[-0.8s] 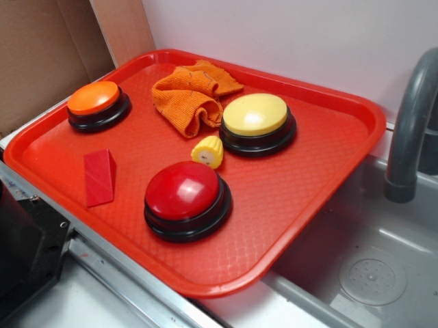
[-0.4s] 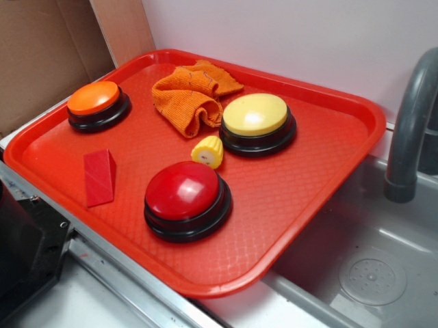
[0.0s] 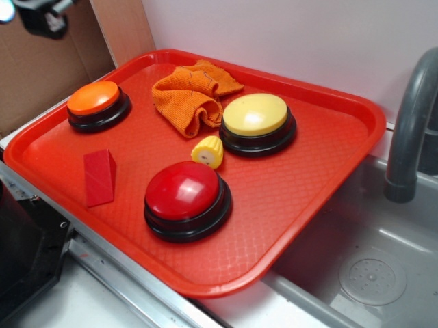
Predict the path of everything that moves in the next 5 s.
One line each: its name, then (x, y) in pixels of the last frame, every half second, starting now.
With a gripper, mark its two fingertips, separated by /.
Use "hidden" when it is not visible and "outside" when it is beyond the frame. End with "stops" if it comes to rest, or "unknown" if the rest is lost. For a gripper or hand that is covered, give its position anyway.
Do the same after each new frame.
robot's right gripper: (10, 24)/(54, 36) (64, 72)/(101, 82) (51, 100)/(84, 110) (60, 102)/(91, 112) (45, 77)/(76, 86) (39, 62)/(69, 72) (55, 70)/(85, 80) (70, 83)/(99, 92) (55, 82)/(87, 93) (29, 56)/(62, 66) (22, 38)/(56, 41)

